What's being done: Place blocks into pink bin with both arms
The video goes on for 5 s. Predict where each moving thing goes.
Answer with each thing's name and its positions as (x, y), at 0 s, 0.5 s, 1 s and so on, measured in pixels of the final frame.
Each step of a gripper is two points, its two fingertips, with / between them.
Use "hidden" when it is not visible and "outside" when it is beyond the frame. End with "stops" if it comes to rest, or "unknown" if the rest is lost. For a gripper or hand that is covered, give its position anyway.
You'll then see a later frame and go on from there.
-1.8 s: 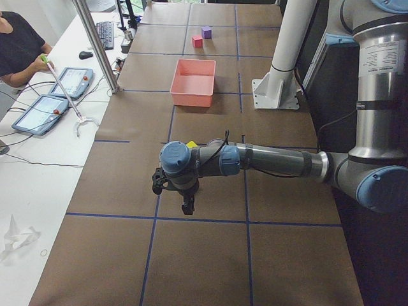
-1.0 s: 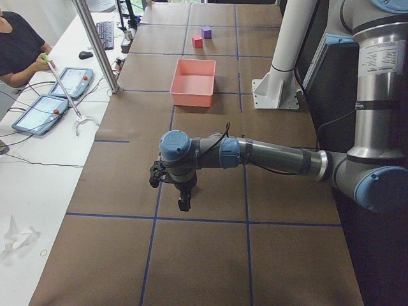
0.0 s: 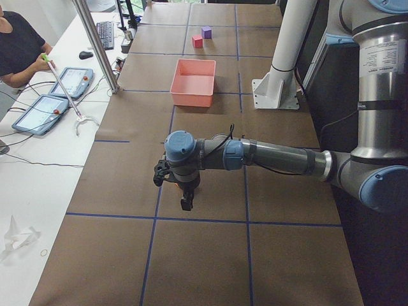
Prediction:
orange block: (184, 180) (184, 180) (184, 180) (184, 180) (184, 180) (185, 180) (185, 179) (183, 162) (181, 135) (185, 108) (191, 80)
robot's left gripper: (190, 207)/(195, 185) (183, 195)/(193, 176) (182, 187)/(194, 172) (180, 186)/(193, 172) (181, 184)/(194, 170) (177, 186)/(190, 174) (179, 185)/(192, 173) (181, 176)/(189, 168) (179, 144)/(185, 136) (184, 102)/(188, 94) (193, 84)/(195, 76)

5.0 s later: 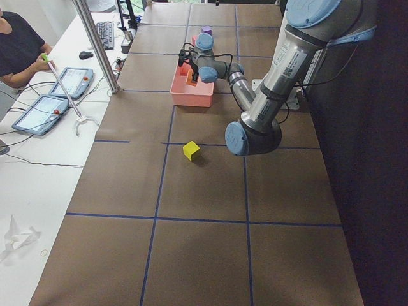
orange block: (192, 78) (189, 83) (185, 88) stops
purple block: (207, 32) (207, 32) (207, 32) (206, 32) (206, 31) (206, 30) (205, 31) (204, 35) (205, 46) (206, 61) (206, 73)
robot's left gripper: (193, 83)/(195, 75) (192, 83)/(194, 71) (191, 81)/(194, 68) (189, 81)/(192, 67) (189, 81)/(191, 67) (188, 84)/(192, 70) (191, 106)/(198, 94) (188, 125)/(199, 115) (181, 137)/(195, 128) (179, 146)/(192, 136) (178, 153)/(191, 143)
robot's right gripper: (217, 7)/(215, 3) (215, 10)/(213, 6) (209, 20)/(207, 15) (209, 30)/(206, 24) (209, 34)/(206, 28) (208, 36)/(205, 32) (206, 30)/(205, 26) (202, 29)/(202, 27) (204, 53)/(206, 50) (206, 66)/(208, 62) (204, 69)/(208, 63)

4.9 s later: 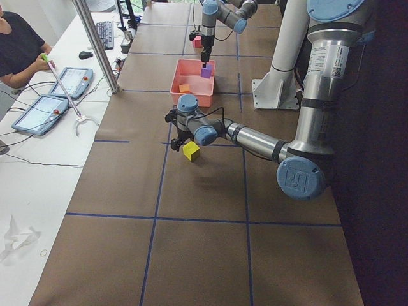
yellow block: (191, 150) (191, 150) (192, 151) (192, 152) (192, 152) (189, 125) (188, 104) (194, 98) (198, 94) stops
robot's left gripper: (178, 151)/(192, 141) (179, 154)/(192, 144) (185, 153)/(198, 142) (187, 154)/(199, 143) (186, 155)/(196, 147) (185, 140)/(192, 133) (185, 96)/(189, 88) (196, 80)/(199, 71) (197, 80)/(202, 67) stops
robot's right gripper: (205, 69)/(207, 64) (204, 68)/(208, 62) (204, 68)/(208, 62) (204, 62)/(207, 57) (201, 51)/(205, 46) (200, 44)/(205, 39) (199, 40)/(203, 34) (196, 38)/(198, 31) (198, 38)/(196, 30) (198, 40)/(193, 33) (199, 42)/(194, 36)

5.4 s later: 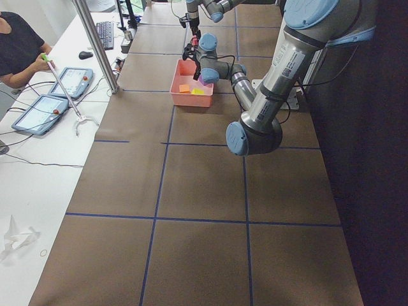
red block: (197, 41) (196, 43) (195, 45) (194, 47) hidden hidden hidden hidden hidden (201, 87) (201, 87)
robot's left gripper: (196, 79)/(202, 66) (196, 78)/(202, 65) (195, 76)/(201, 63) (191, 84)/(197, 70) (187, 104)/(195, 90) (184, 116)/(192, 101) (184, 131)/(192, 115) (175, 149)/(183, 133) (164, 169)/(175, 154) (168, 181)/(176, 161) (178, 190)/(184, 169)
robot's right gripper: (199, 43)/(195, 37) (200, 45)/(195, 39) (198, 46)/(196, 42) (193, 49)/(193, 46) (199, 62)/(200, 60) (202, 79)/(204, 76) (202, 78)/(204, 73) (191, 52)/(194, 47) (190, 25)/(192, 21) (195, 13)/(196, 8) (201, 7)/(199, 2)

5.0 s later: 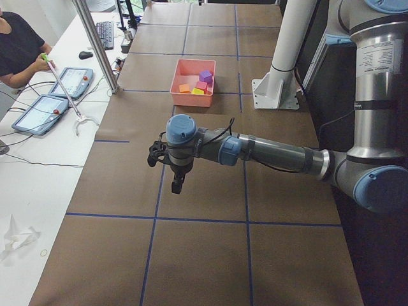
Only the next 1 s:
robot's left gripper: (179, 191)/(185, 171) (179, 210)/(184, 189) (168, 210)/(174, 190)

